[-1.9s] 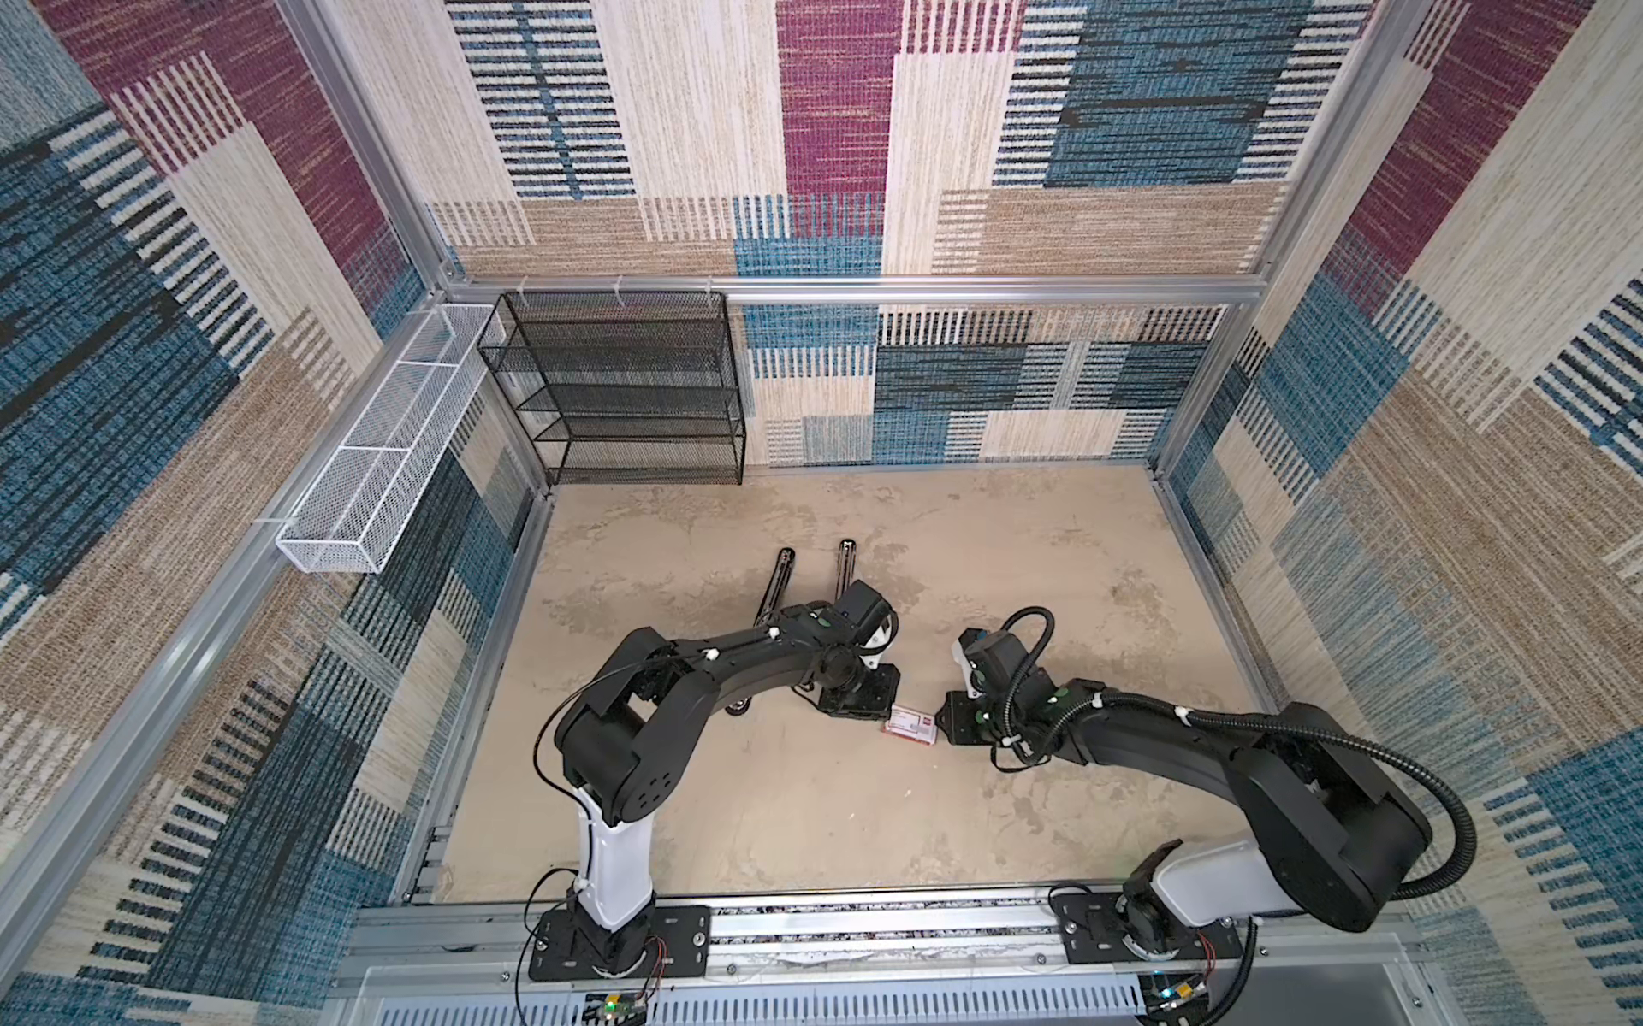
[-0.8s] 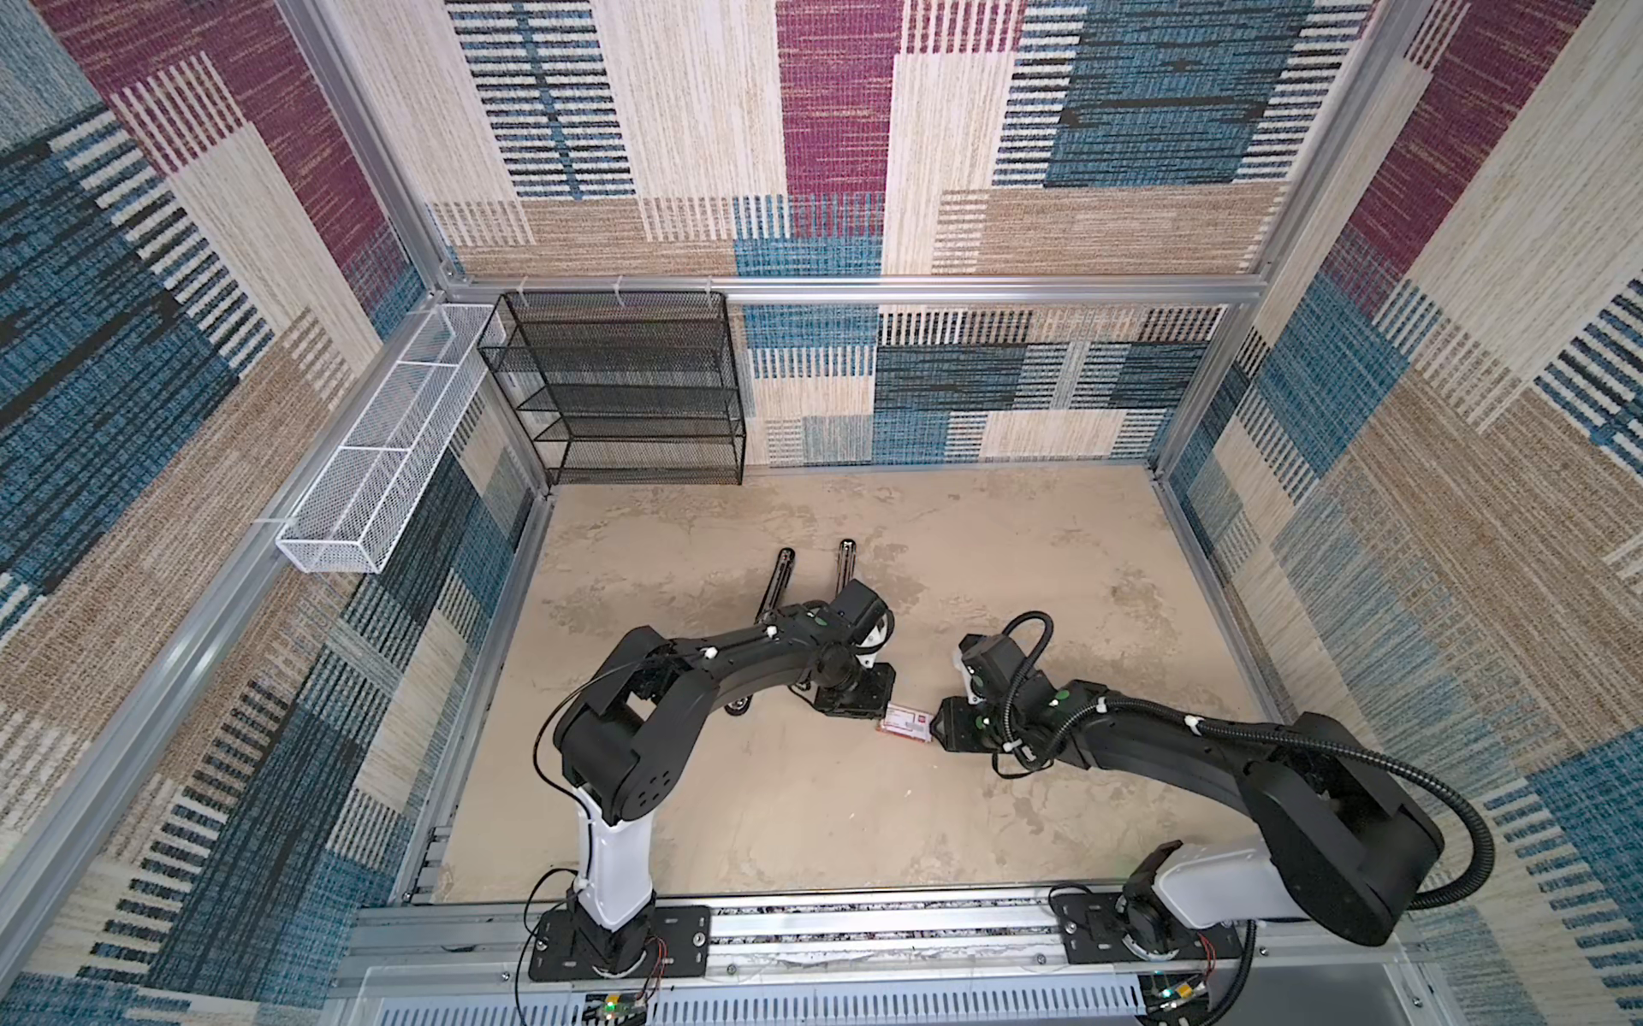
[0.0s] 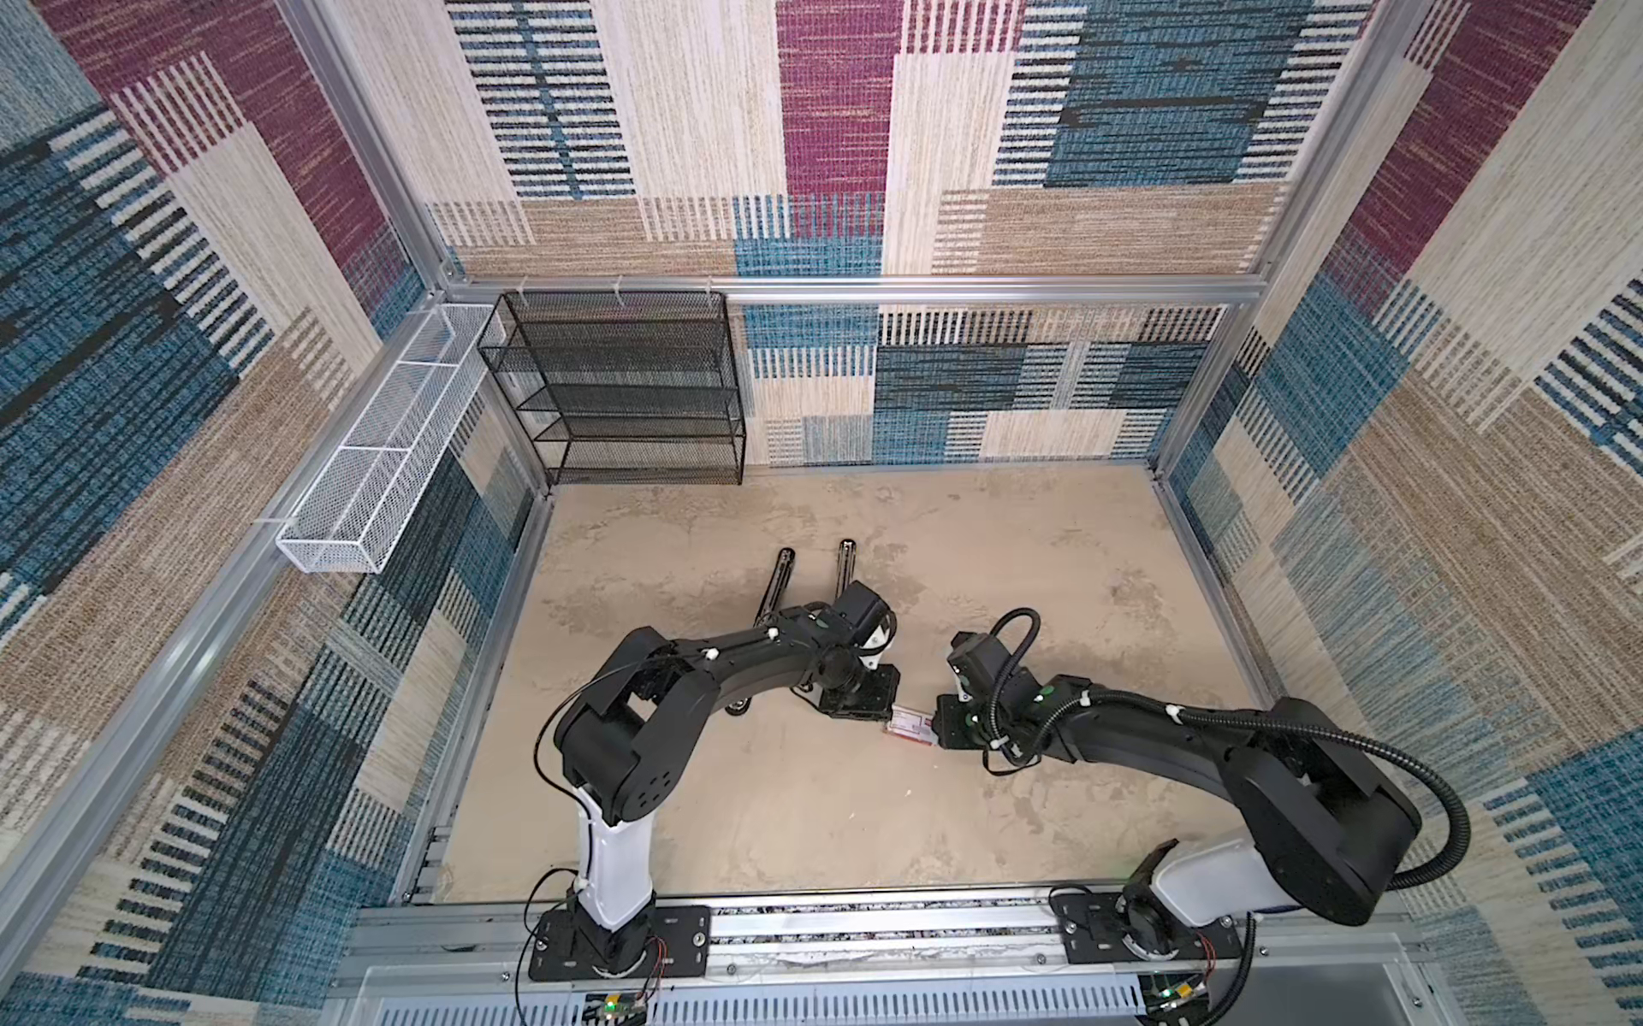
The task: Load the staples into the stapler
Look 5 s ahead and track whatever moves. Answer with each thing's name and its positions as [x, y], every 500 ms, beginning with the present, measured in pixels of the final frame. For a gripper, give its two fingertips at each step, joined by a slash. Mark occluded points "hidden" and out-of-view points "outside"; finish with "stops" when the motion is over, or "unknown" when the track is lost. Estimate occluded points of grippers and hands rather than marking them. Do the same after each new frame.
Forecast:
robot's right gripper: [938, 727]/[949, 727] [951, 733]/[966, 733] [928, 725]/[955, 726] [934, 728]/[947, 728] [940, 731]/[945, 732] [940, 733]/[941, 733] [944, 728]/[945, 728] [961, 728]/[961, 728] [978, 727]/[979, 727] stops

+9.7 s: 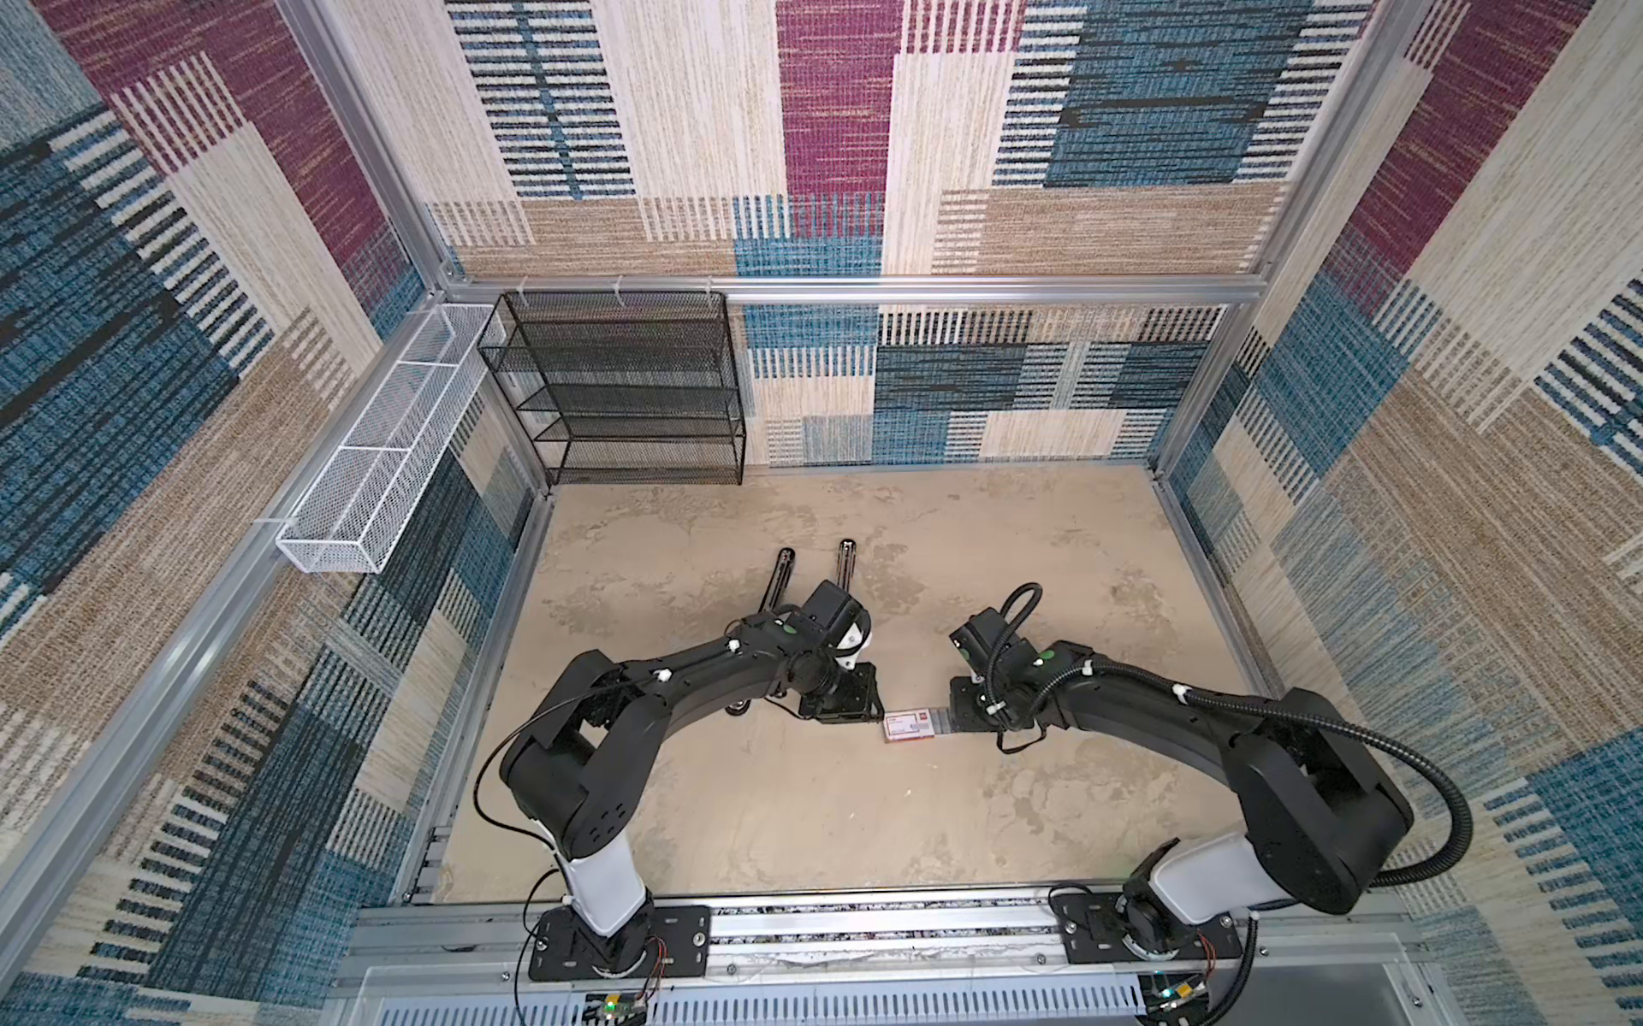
robot's left gripper: [866, 717]/[882, 716] [862, 682]/[879, 680] [844, 599]/[854, 591] [871, 588]/[868, 586] [883, 604]/[881, 604] [893, 617]/[893, 617] [896, 617]/[896, 617] [896, 615]/[896, 615] [877, 601]/[881, 601] [835, 606]/[842, 606] [832, 604]/[839, 604]
robot's right gripper: [967, 712]/[967, 712] [961, 675]/[962, 675] [909, 619]/[909, 619] [897, 630]/[897, 629] [896, 624]/[896, 624] [896, 628]/[896, 628] [898, 632]/[897, 632] [908, 625]/[906, 622] [922, 605]/[927, 603] [920, 628]/[937, 626] [906, 633]/[922, 630]

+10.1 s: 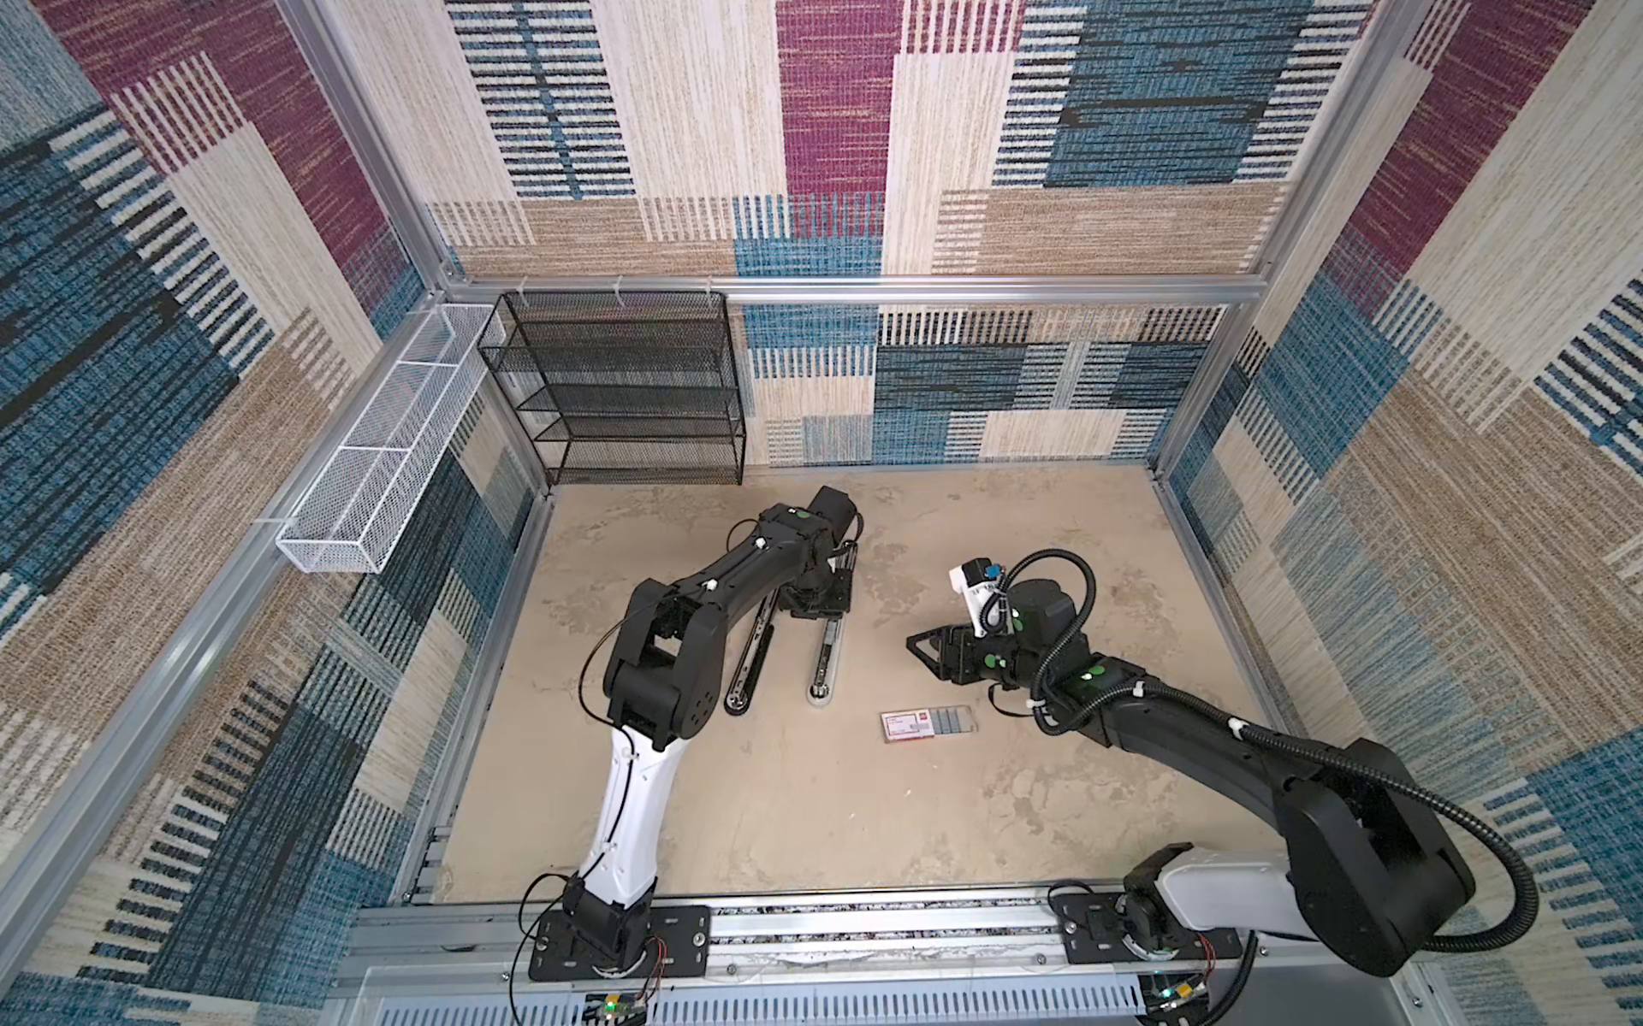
gray stapler: [834, 623] [834, 623] [834, 623] [834, 624] [832, 626] [832, 626] [832, 627] [832, 630] [832, 631] [834, 633] [863, 650]
robot's left gripper: [817, 616]/[835, 617] [812, 629]/[829, 630] [810, 643]/[827, 645] [802, 662]/[818, 664] [808, 639]/[826, 642] [810, 633]/[828, 636] [806, 653]/[821, 656] [805, 667]/[822, 670] [813, 622]/[846, 627] [831, 594]/[860, 598] [885, 617]/[902, 623]
robot's right gripper: [908, 643]/[930, 639] [908, 640]/[930, 636] [909, 639]/[931, 636] [910, 639]/[932, 635] [911, 640]/[933, 636] [911, 641]/[934, 637] [912, 640]/[934, 636] [913, 641]/[936, 638] [911, 629]/[943, 625] [942, 625]/[976, 624] [964, 632]/[1000, 640]

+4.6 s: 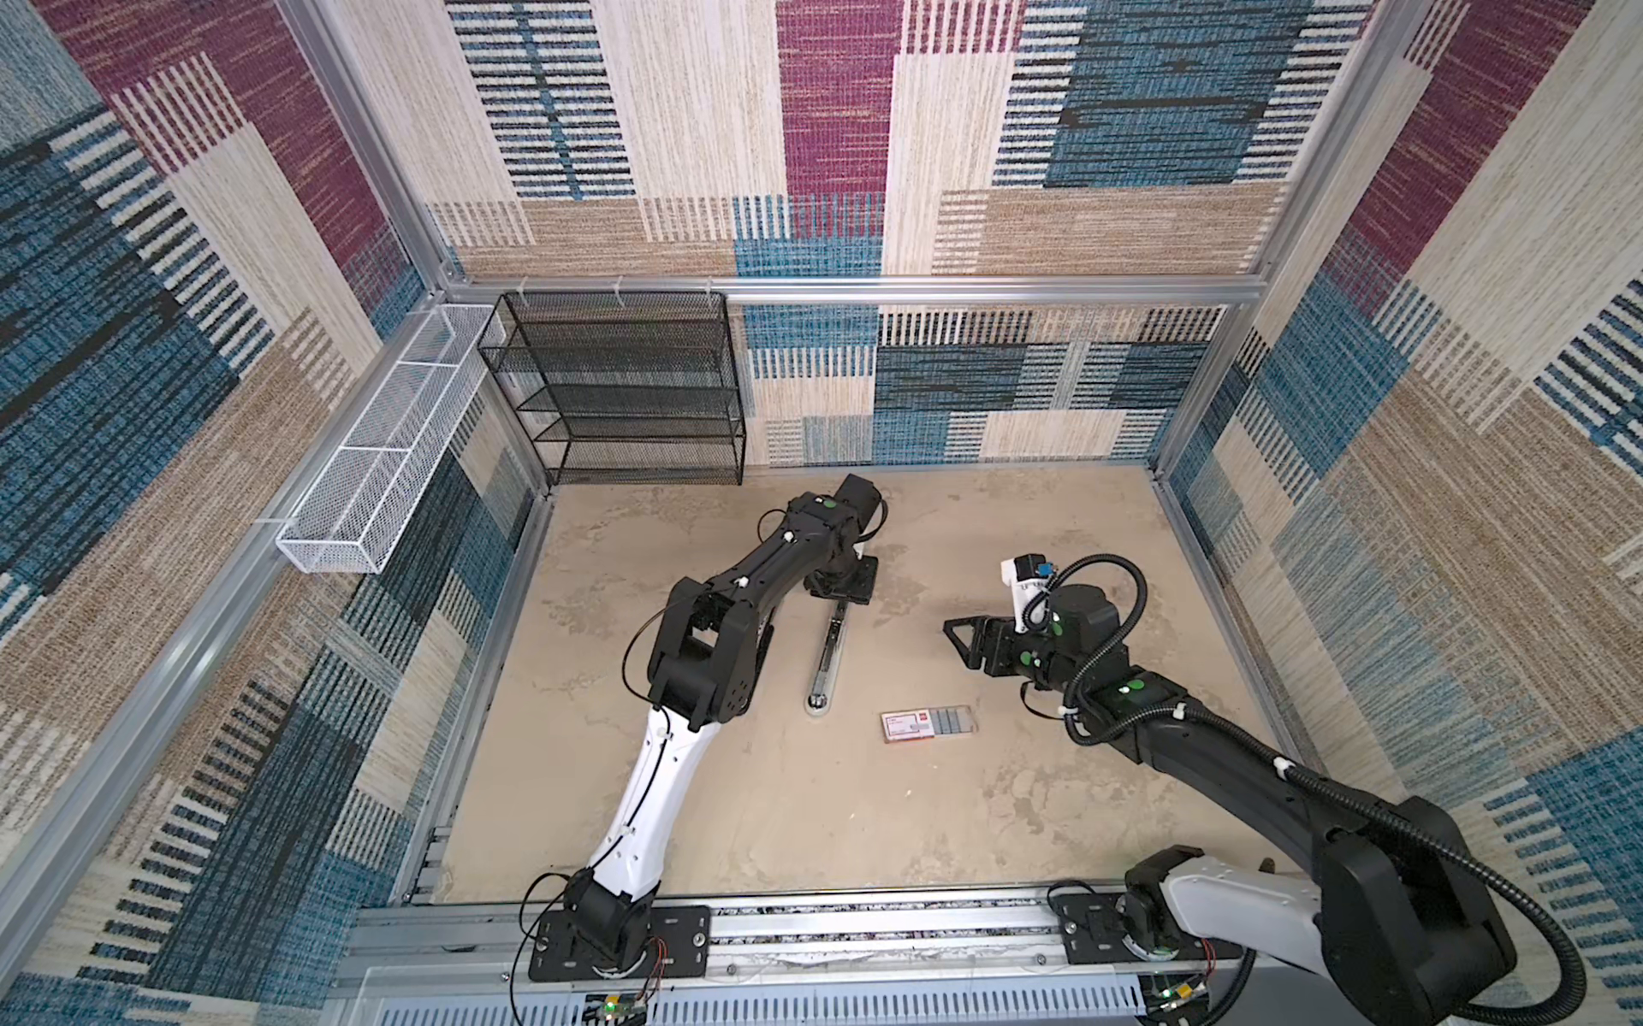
gray stapler: [834, 634] [870, 654] [880, 662] stops
robot's left gripper: [840, 596]/[866, 600] [885, 623]/[902, 629] [897, 633]/[904, 636] [898, 633]/[909, 639] [901, 634]/[911, 640] [904, 636]/[915, 642] [899, 628]/[916, 638] [848, 632]/[878, 648] [808, 694]/[836, 709] [827, 711]/[846, 723] [834, 710]/[844, 717]
robot's right gripper: [946, 626]/[980, 626] [969, 629]/[1003, 639] [972, 613]/[995, 628] [953, 595]/[966, 609] [943, 586]/[951, 601] [938, 586]/[941, 597] [937, 588]/[940, 595] [948, 585]/[951, 592] stops

